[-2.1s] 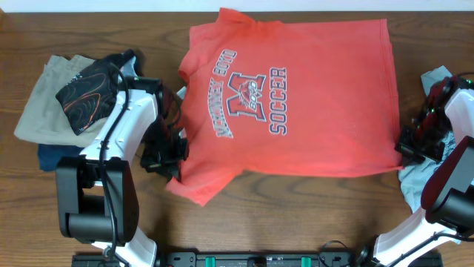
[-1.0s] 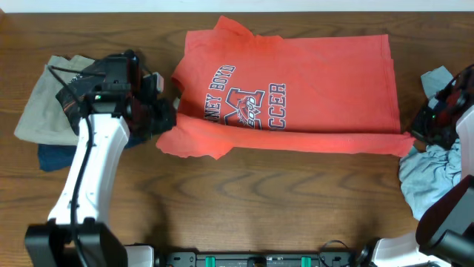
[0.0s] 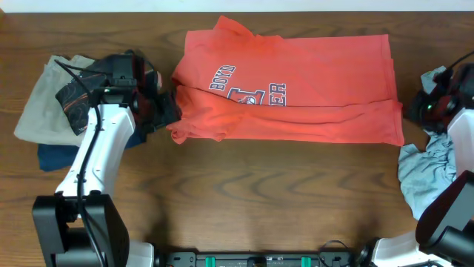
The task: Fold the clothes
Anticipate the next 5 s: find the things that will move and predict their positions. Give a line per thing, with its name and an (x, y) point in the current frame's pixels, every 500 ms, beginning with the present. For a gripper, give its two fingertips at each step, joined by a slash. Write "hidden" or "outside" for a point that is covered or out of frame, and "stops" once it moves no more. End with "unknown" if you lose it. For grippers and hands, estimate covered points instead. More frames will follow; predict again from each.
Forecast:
red soccer T-shirt: (285, 87) (285, 87) (285, 87) (285, 87) (285, 87) (285, 87) (285, 88) (284, 89) (282, 93) (280, 98) (280, 99)
robot's left gripper: (164, 121)/(181, 114) (168, 145)/(182, 140) (173, 138)/(187, 135) (172, 142)/(186, 138) (177, 139)/(179, 138) (161, 139)/(162, 139) (170, 144)/(186, 140) (172, 142)/(177, 141) (142, 151)/(146, 150) (129, 154)/(138, 153) (173, 144)/(180, 143)
robot's right gripper: (403, 110)/(412, 115) (390, 133)/(396, 137) (393, 133)/(400, 137) (398, 143)/(399, 143) (399, 144)/(399, 144) (401, 146)/(401, 146) (401, 146)/(401, 146) (401, 146)/(401, 146) (402, 147)/(402, 147) stops

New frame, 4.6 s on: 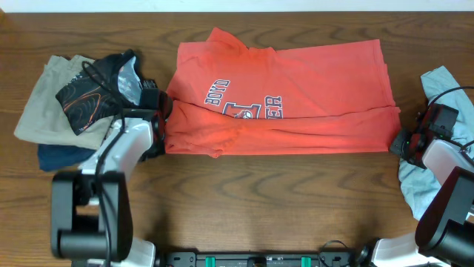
red soccer T-shirt: (280, 99) (280, 99) (280, 99) (280, 99) (280, 99) (280, 99) (280, 99) (280, 99) (278, 111) (274, 131) (274, 132)
robot's left gripper: (134, 152)/(143, 151) (181, 145)/(190, 144) (214, 157)/(225, 160) (210, 153)/(214, 155) (219, 145)/(220, 146) (220, 107)/(239, 114) (154, 131)/(177, 129) (157, 146)/(174, 144) (160, 174)/(161, 173) (149, 179)/(151, 178) (145, 147)/(163, 142)
robot's right gripper: (404, 149)/(404, 149) (404, 149)/(404, 149) (404, 149)/(404, 149) (404, 149)/(404, 149) (404, 149)/(404, 149) (404, 149)/(404, 149) (404, 149)/(404, 149) (404, 149)/(404, 149) (402, 160)/(402, 160) (404, 178)/(406, 180) (400, 132)/(402, 134)

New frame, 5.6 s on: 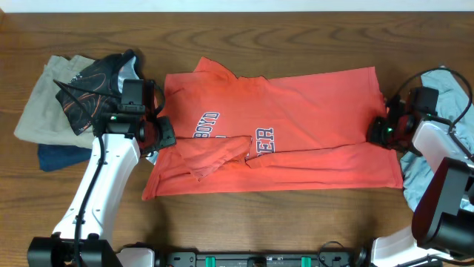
robot's left gripper: (153, 140)/(170, 135) (153, 142)/(170, 137) (153, 143)/(170, 138) (153, 143)/(171, 138) (155, 125)/(173, 122) (167, 80)/(183, 78) (188, 55)/(203, 53) (204, 63)/(213, 62) (211, 57)/(211, 57) (205, 74)/(206, 73) (199, 93)/(200, 93)
robot's right gripper: (368, 133)/(370, 133) (374, 144)/(376, 145) (376, 149)/(379, 150) (383, 130)/(386, 132) (383, 126)/(390, 129) (371, 111)/(388, 117) (365, 117)/(381, 123) (366, 117)/(382, 122) (380, 99)/(394, 102) (380, 91)/(392, 94) (377, 70)/(391, 73)

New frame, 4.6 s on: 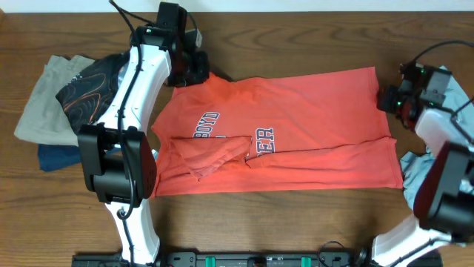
red soccer T-shirt: (275, 133) (275, 135) (275, 136) (274, 138) (273, 140) (273, 142) (273, 142) (274, 149) stops
robot's left gripper: (204, 80)/(205, 80) (199, 94)/(200, 93) (199, 94)/(200, 94) (199, 102)/(200, 102) (184, 91)/(206, 88) (192, 87)/(216, 85) (216, 89)/(217, 89) (195, 124)/(205, 122) (181, 102)/(203, 100) (183, 128)/(203, 127) (191, 139)/(192, 139)
robot's right gripper: (378, 92)/(390, 95) (374, 66)/(389, 69) (370, 66)/(370, 66) (379, 85)/(379, 85) (389, 103)/(389, 103) (389, 105)/(389, 105) (389, 105)/(389, 105) (393, 110)/(393, 110) stops

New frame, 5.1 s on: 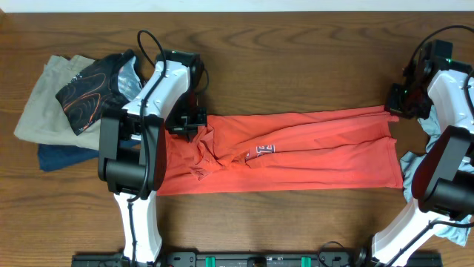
red soccer T-shirt: (275, 152) (275, 152) (275, 152) (276, 152) (279, 154) (279, 156) (279, 158) stops
robot's left gripper: (190, 141)/(191, 141) (187, 120)/(207, 117) (191, 126)/(208, 125) (190, 137)/(191, 137) (172, 143)/(173, 143) (169, 154)/(170, 154) (167, 174)/(168, 174) (166, 175)/(167, 175) (167, 175)/(168, 175) (169, 169)/(170, 169) (190, 142)/(191, 141)
robot's right gripper: (394, 112)/(394, 112) (394, 112)/(394, 112) (394, 113)/(394, 113) (396, 114)/(396, 114) (408, 119)/(408, 119) (410, 125)/(410, 125) (411, 138)/(411, 138) (414, 157)/(414, 157) (412, 164)/(420, 167) (398, 153)/(400, 154) (382, 159)/(384, 160)

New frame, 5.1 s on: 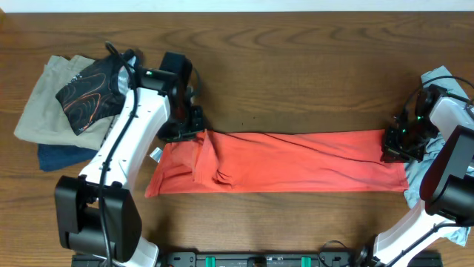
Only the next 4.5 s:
red soccer T-shirt: (278, 162) (278, 162) (275, 160) (259, 157) (253, 156) (258, 155) (263, 154) (258, 154) (250, 154) (248, 154)
robot's left gripper: (194, 137)/(195, 137) (187, 142)/(188, 142) (180, 144)/(182, 143) (150, 149)/(164, 143) (144, 145)/(168, 134) (143, 152)/(168, 141) (143, 156)/(168, 145) stops
robot's right gripper: (382, 159)/(384, 160) (380, 159)/(387, 162) (384, 160)/(392, 163) (375, 155)/(391, 162) (363, 160)/(377, 166) (365, 165)/(365, 165) (399, 146)/(399, 146) (343, 141)/(343, 141) (292, 146)/(292, 146) (283, 155)/(283, 155)

